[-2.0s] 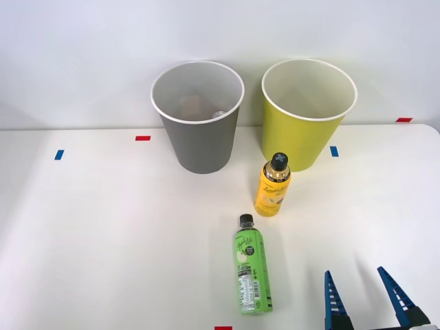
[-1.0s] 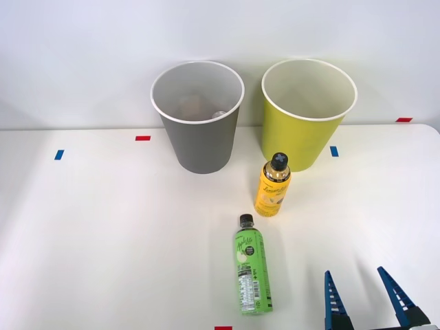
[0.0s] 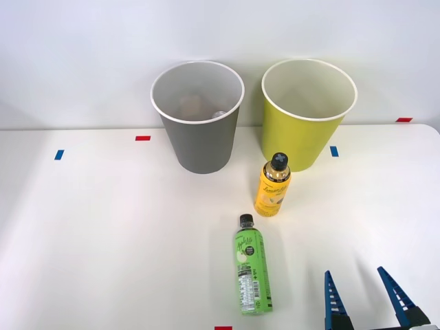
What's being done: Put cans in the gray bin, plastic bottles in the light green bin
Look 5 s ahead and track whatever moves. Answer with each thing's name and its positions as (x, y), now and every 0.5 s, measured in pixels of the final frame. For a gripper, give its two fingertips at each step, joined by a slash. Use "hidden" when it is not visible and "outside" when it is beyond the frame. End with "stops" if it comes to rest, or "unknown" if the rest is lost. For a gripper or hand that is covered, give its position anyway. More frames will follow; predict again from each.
robot's right gripper: (330, 274)/(379, 271) (330, 274)/(379, 271) (330, 274)/(379, 271) (330, 274)/(379, 271) (329, 276)/(378, 272) (321, 262)/(369, 258) (317, 257)/(366, 254) (306, 262)/(355, 260) (291, 271)/(339, 279) (266, 260)/(312, 269) (249, 251)/(292, 259)

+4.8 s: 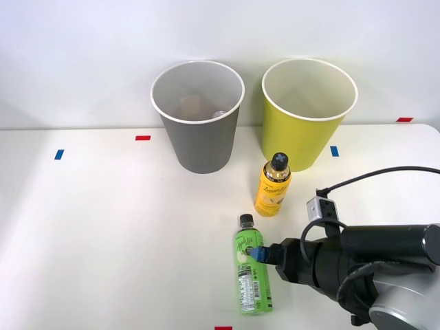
green plastic bottle: (252, 267) (252, 267) (252, 267) (252, 267) (252, 267) (252, 267) (252, 267) (252, 267) (250, 260) (248, 251) (245, 241)
robot's right gripper: (254, 252)/(298, 260) (242, 253)/(286, 262) (232, 249)/(275, 258) (230, 248)/(272, 247) (228, 247)/(271, 248) (231, 249)/(273, 250) (230, 250)/(272, 251) (232, 250)/(273, 251) (244, 252)/(258, 252) (244, 248)/(249, 248) (234, 227)/(240, 225)

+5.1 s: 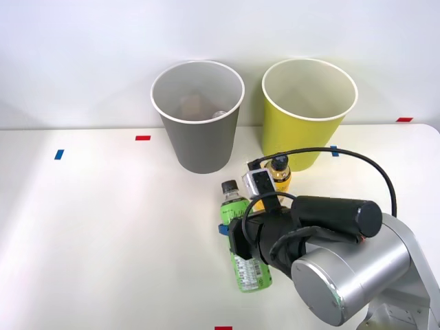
green plastic bottle: (244, 239) (236, 187) (228, 135) (257, 71) (282, 29) (296, 23) (304, 35) (305, 75) (306, 115) (307, 126) (308, 126)
robot's right gripper: (230, 219)/(235, 217) (209, 187)/(215, 185) (221, 104)/(227, 103) (255, 31)/(262, 31) outside outside outside (298, 1)/outside (284, 4)/outside (302, 24)/(350, 14) (340, 63)/(390, 57)

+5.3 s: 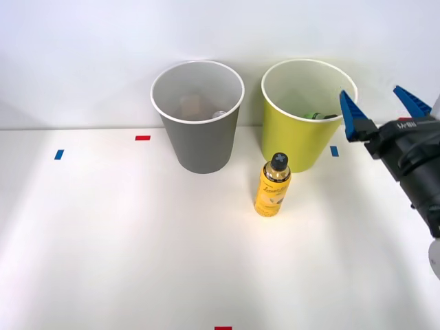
robot's right gripper: (346, 103)/(395, 100) (335, 170)/(380, 167) (333, 195)/(377, 196) (331, 200)/(376, 202) (319, 204)/(364, 207) (306, 228)/(352, 223) (307, 259)/(353, 253) (301, 275)/(348, 268) (313, 283)/(361, 279) stops

